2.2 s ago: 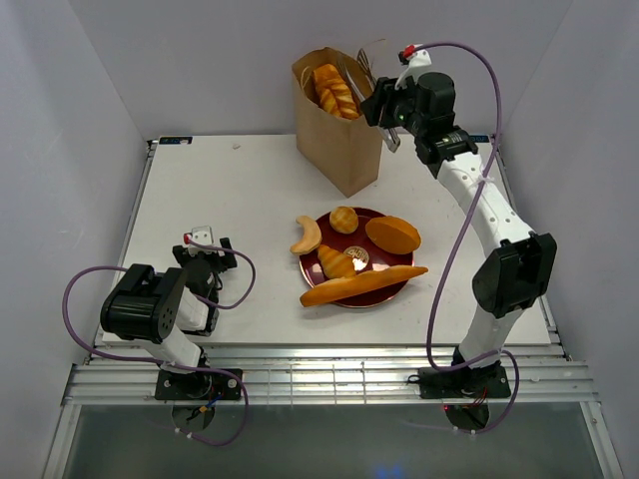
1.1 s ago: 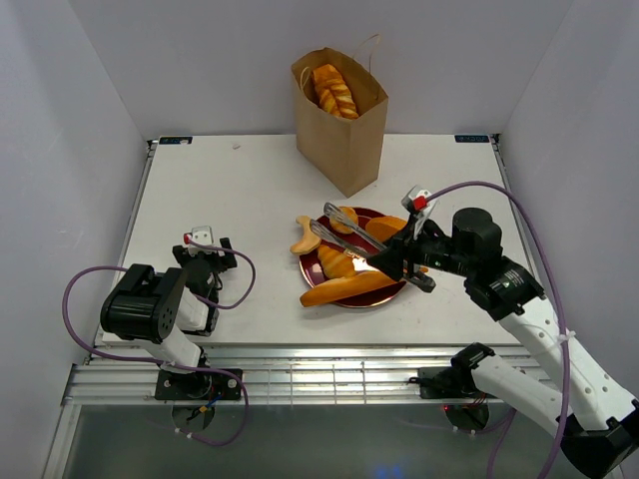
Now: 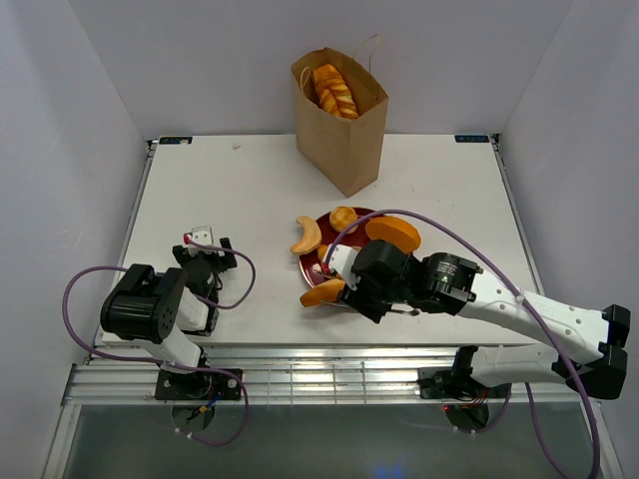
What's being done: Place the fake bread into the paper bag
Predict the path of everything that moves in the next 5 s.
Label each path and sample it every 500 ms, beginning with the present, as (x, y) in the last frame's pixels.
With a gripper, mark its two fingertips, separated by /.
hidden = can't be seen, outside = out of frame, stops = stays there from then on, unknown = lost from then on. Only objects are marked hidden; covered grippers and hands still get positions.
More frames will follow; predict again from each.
metal tongs: (361, 293) (356, 293) (351, 291) (350, 290) (352, 282) (368, 229) (384, 162) (403, 89) (388, 58) (367, 72) (368, 91)
long baguette: (361, 285) (361, 285) (360, 284) (360, 284) (357, 276) (350, 212) (356, 127) (389, 58) (375, 33) (350, 53) (352, 77)
robot's right gripper: (356, 308)/(365, 287) (356, 311)/(363, 288) (356, 312)/(362, 289) (356, 310)/(361, 290) (353, 297)/(356, 284) (345, 250)/(353, 239) (384, 170)/(398, 163) (398, 95)/(412, 92) (377, 48)/(390, 45) (361, 65)/(372, 62) (357, 104)/(374, 99)

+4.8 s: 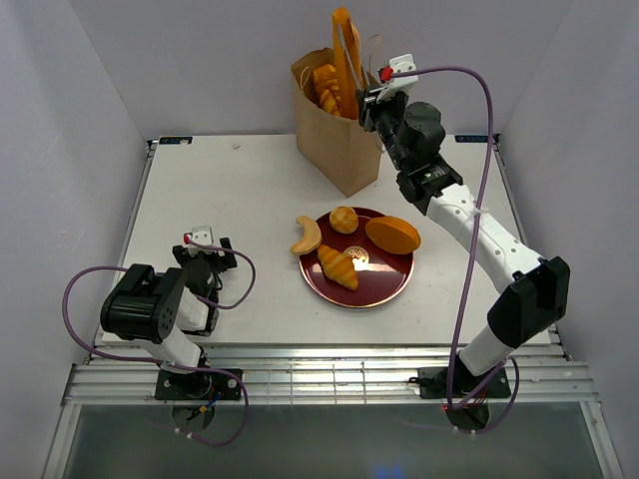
metal tongs: (365, 88) (370, 95) (364, 93) (381, 143) (386, 223) (397, 249) (381, 262) (367, 264) (355, 265) (351, 264) (356, 245)
long baguette: (346, 68) (357, 88) (337, 94) stops
pale crescent bread: (308, 236) (308, 236) (308, 236) (308, 236) (308, 236) (308, 236) (308, 236) (308, 236) (308, 236) (304, 235) (308, 212)
robot's right gripper: (358, 90)/(370, 86) (359, 100)/(377, 95) (354, 102)/(372, 95) (373, 159)/(389, 152) (376, 242)/(389, 235) (395, 251)/(411, 246) (370, 268)/(383, 262) (353, 264)/(364, 262) (346, 266)/(357, 266) (345, 265)/(350, 265) (350, 249)/(354, 248)

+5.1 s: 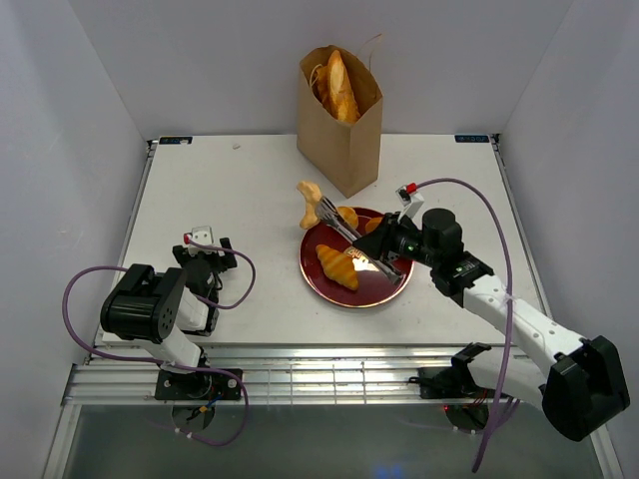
metal tongs: (358, 238) (374, 207) (380, 152) (377, 134) (380, 132) (397, 164) (417, 232) (425, 266) (421, 274) (412, 278) (406, 269)
pale crescent bread: (310, 205) (330, 156) (344, 93) (342, 85) (347, 111) (349, 116) stops
robot's right gripper: (353, 242)/(357, 241) (370, 209)/(375, 207) (376, 154)/(382, 152) (366, 135)/(376, 132) (365, 133)/(383, 129) (387, 161)/(406, 157) (410, 237)/(428, 236) (414, 265)/(431, 265) (411, 273)/(429, 273) (407, 281)/(412, 280) (398, 273)/(404, 272)

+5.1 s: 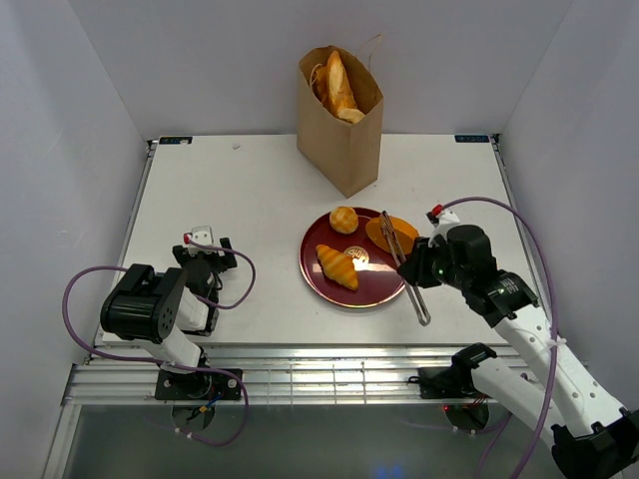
metal tongs: (404, 267) (425, 277) (433, 283) (433, 282) (430, 276) (427, 270) (423, 264) (420, 259) (421, 244) (422, 203) (408, 143)
oval orange bread slice: (392, 235) (392, 235) (392, 235) (392, 235) (392, 235) (392, 235) (389, 233) (379, 229) (369, 211) (363, 149) (352, 76)
robot's right gripper: (398, 269)/(406, 268) (416, 277)/(431, 275) (424, 284)/(441, 282) (426, 285)/(444, 284) (422, 283)/(442, 281) (422, 274)/(442, 272) (419, 269)/(438, 265) (415, 263)/(423, 261) (415, 246)/(423, 244) (416, 202)/(425, 200) (399, 134)/(408, 133)

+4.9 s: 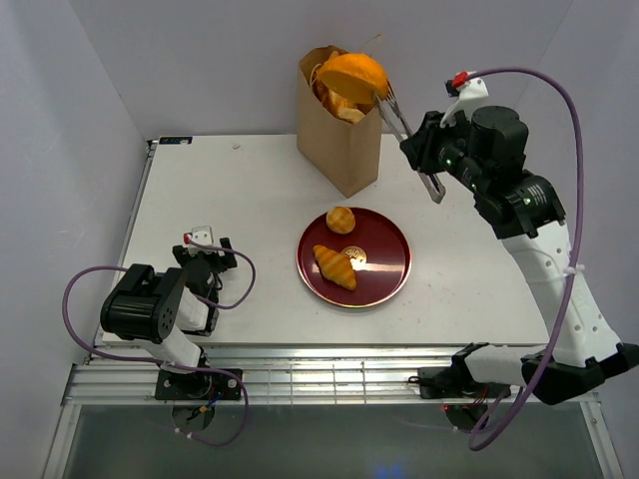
metal tongs: (410, 146) (394, 125) (389, 123) (389, 119) (413, 144) (434, 197) (440, 214) (430, 224) (426, 230) (423, 232) (418, 231)
oval orange bread slice: (352, 77) (350, 69) (350, 83) (352, 96) stops
robot's right gripper: (402, 142)/(411, 141) (385, 124)/(393, 124) (377, 123)/(393, 123) (379, 119)/(392, 119) (405, 135)/(419, 135) (430, 198)/(442, 201) (436, 211)/(447, 216) (423, 221)/(437, 226) (420, 225)/(436, 230) (417, 228)/(435, 235) (411, 223)/(440, 232)

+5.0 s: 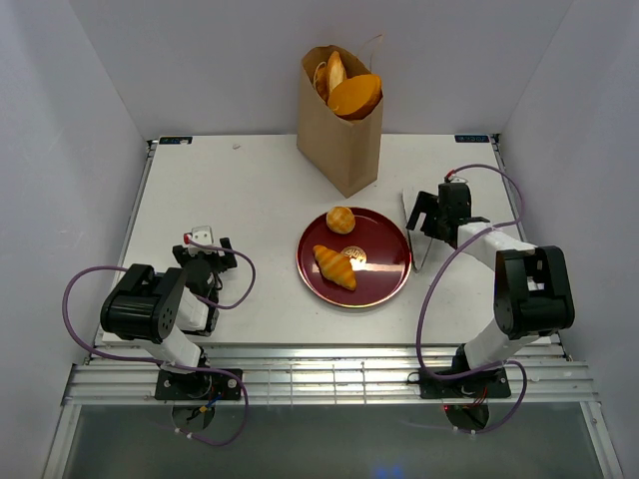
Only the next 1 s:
robot's right gripper: (411, 223)/(440, 232) (409, 210)/(439, 217) (395, 190)/(428, 189)

